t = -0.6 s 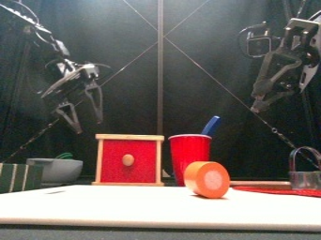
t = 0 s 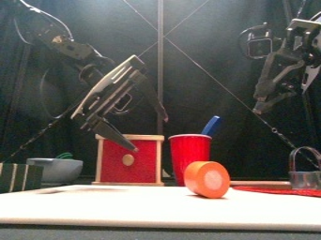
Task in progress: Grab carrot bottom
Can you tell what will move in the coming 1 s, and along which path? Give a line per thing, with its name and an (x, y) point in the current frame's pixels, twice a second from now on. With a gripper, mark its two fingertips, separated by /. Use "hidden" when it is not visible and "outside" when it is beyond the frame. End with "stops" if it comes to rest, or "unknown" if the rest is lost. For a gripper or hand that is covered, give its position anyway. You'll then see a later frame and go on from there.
left gripper: (136, 150)/(166, 120) (142, 164)/(189, 142) (161, 181)/(219, 159)
right gripper: (258, 113)/(254, 111) (261, 117)/(257, 114) (269, 126)/(265, 124)

